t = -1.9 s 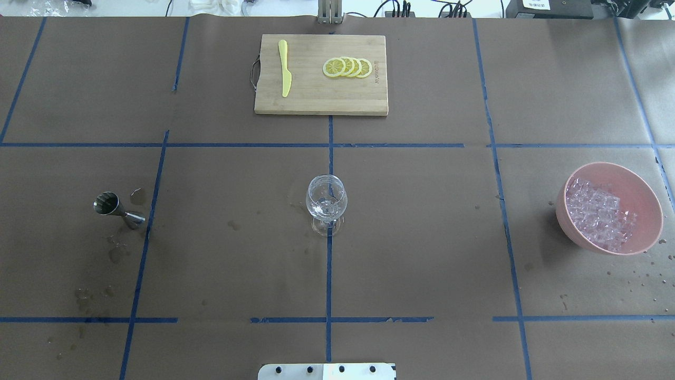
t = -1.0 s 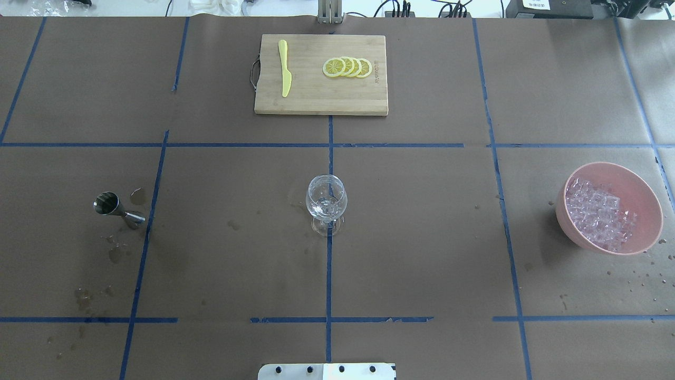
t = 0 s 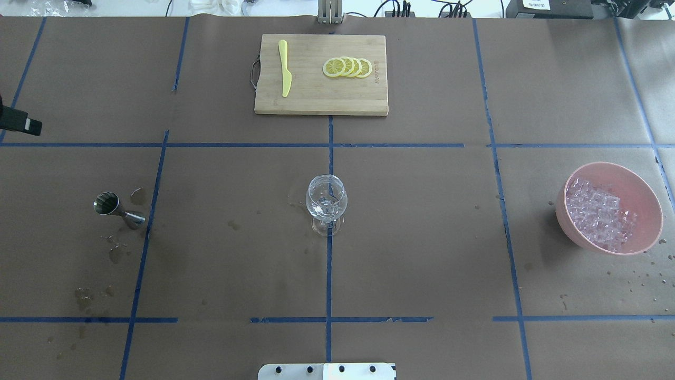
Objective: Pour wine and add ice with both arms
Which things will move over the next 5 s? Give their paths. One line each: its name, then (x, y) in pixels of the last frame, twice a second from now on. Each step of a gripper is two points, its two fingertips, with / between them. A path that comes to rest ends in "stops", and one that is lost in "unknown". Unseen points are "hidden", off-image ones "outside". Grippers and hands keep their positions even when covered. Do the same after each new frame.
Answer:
robot's left gripper: outside/(35, 129) (33, 189)/(78, 191) (55, 220)/(100, 218) (66, 225)/(111, 222) (62, 223)/(108, 220) (84, 223)/(128, 221) (100, 220)/(142, 218) (108, 220)/(149, 217) (108, 217)/(145, 214) (105, 212)/(141, 209) (109, 206)/(138, 203)

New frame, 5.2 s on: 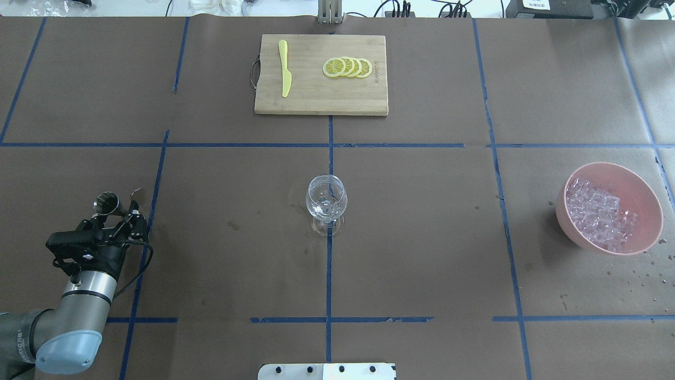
steel jigger: (119, 210) (118, 199) (117, 189) (116, 178) (125, 154) (135, 130) (180, 119) (215, 122) (246, 138) (265, 155) (281, 169)
robot's left gripper: (109, 205)/(136, 203) (117, 204)/(138, 202) (124, 197)/(134, 197) (122, 175)/(132, 173) (118, 142)/(127, 141) (144, 123)/(155, 124) (188, 112)/(199, 114) (215, 116)/(226, 119) (252, 135)/(263, 139) (263, 150)/(274, 156) (277, 158)/(286, 164)
robot's right gripper: outside outside outside outside outside outside outside (658, 153)/outside (624, 160)/(667, 165) (613, 165)/(656, 171) (610, 167)/(654, 172)

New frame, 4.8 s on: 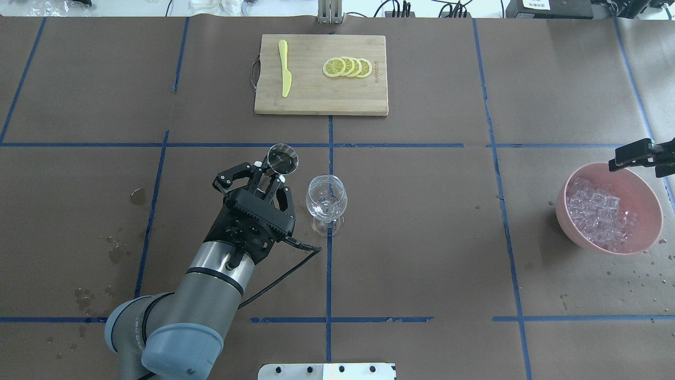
steel jigger: (276, 167) (289, 173) (287, 172) (283, 170) (280, 168) (281, 167) (279, 164) (273, 158) (268, 152) (247, 148) (217, 145)
robot's left gripper: (271, 155)/(281, 161) (282, 160)/(291, 167) (283, 158)/(289, 166) (282, 153)/(287, 161) (280, 149)/(283, 157) (280, 147)/(281, 155) (286, 148)/(286, 156) (282, 141)/(282, 149) (270, 133)/(271, 141) (248, 127)/(251, 135) (217, 125)/(220, 133)
robot's right gripper: (611, 167)/(654, 172) (610, 167)/(653, 172) (610, 167)/(653, 172) (610, 167)/(653, 173) (610, 167)/(653, 173) (610, 167)/(653, 173) (610, 168)/(653, 173) (608, 171)/(651, 176) (601, 179)/(645, 183) (599, 187)/(642, 190) (598, 194)/(639, 196)

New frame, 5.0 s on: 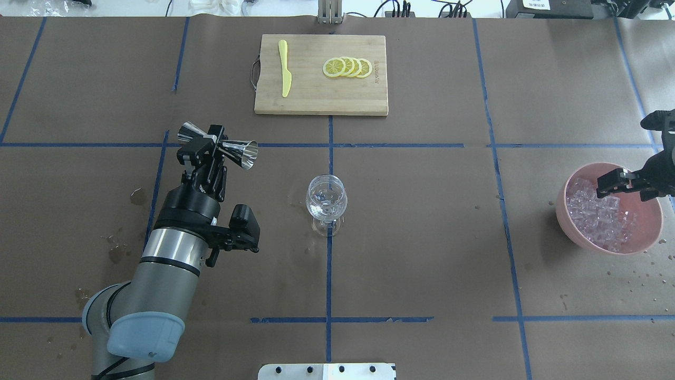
steel jigger: (218, 145) (202, 143) (190, 142) (182, 141) (179, 140) (166, 141) (151, 143) (116, 152) (108, 156) (109, 161) (110, 170)
clear ice cube: (606, 203) (606, 203) (606, 203) (606, 203) (607, 205) (608, 199) (610, 192) (616, 180) (616, 174) stops
robot's left gripper: (219, 125)/(222, 133) (204, 124)/(208, 132) (190, 123)/(195, 130) (182, 121)/(187, 129) (179, 120)/(184, 127) (177, 119)/(182, 127) (151, 124)/(157, 131) (108, 135)/(117, 141) (94, 135)/(104, 142) (107, 146)/(117, 152) (115, 159)/(126, 164)
robot's right gripper: (598, 193)/(640, 196) (598, 196)/(633, 198) (599, 198)/(628, 200) (597, 201)/(623, 203) (601, 203)/(614, 203) (601, 201)/(612, 201) (603, 189)/(614, 190) (611, 176)/(622, 177) (610, 170)/(621, 172) stops

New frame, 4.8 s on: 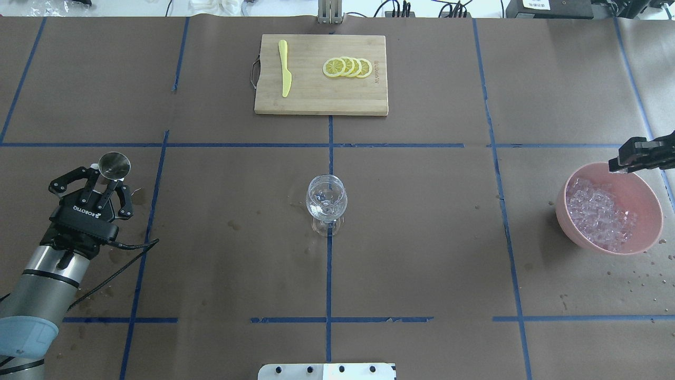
steel jigger: (110, 169) (110, 173) (107, 179) (106, 183) (108, 185) (114, 188) (120, 192) (123, 195) (124, 201) stops
clear ice cube: (616, 170) (616, 170) (616, 170) (615, 167) (600, 147) (582, 130) (562, 125) (537, 124) (514, 122) (493, 127) (470, 132)
robot's left gripper: (111, 156)/(122, 161) (121, 165)/(131, 168) (118, 171)/(128, 173) (112, 177)/(122, 178) (114, 179)/(123, 180) (122, 180)/(131, 181) (129, 187)/(137, 188) (129, 189)/(138, 190) (124, 189)/(143, 191) (120, 193)/(156, 198) (120, 198)/(157, 206)
robot's right gripper: (610, 166)/(621, 167) (610, 166)/(621, 167) (610, 165)/(621, 167) (610, 164)/(621, 166) (596, 144)/(607, 145) (577, 124)/(587, 126) (555, 120)/(565, 122) (529, 118)/(539, 121) (508, 118)/(518, 121) (487, 123)/(498, 126) (463, 128)/(474, 130)

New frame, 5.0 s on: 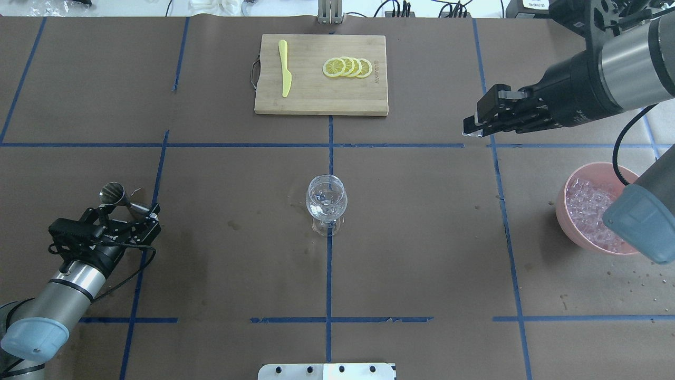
clear ice cube: (471, 132) (452, 130) (431, 128) (379, 133) (328, 148) (325, 166) (323, 184) (324, 194) stops
robot's left gripper: (120, 198)/(158, 205) (106, 206)/(143, 216) (99, 222)/(136, 234) (85, 244)/(123, 256) (72, 243)/(113, 253) (59, 222)/(102, 228) (34, 201)/(77, 209) (21, 187)/(65, 196) outside/(41, 166) outside/(10, 93) outside
robot's right gripper: (464, 127)/(475, 130) (451, 127)/(462, 130) (426, 123)/(437, 125) (371, 129)/(383, 131) (316, 147)/(329, 148) (313, 169)/(325, 169) (320, 183)/(332, 183) (319, 190)/(332, 190) (306, 188)/(350, 189) (337, 166)/(386, 170) (432, 130)/(478, 131)

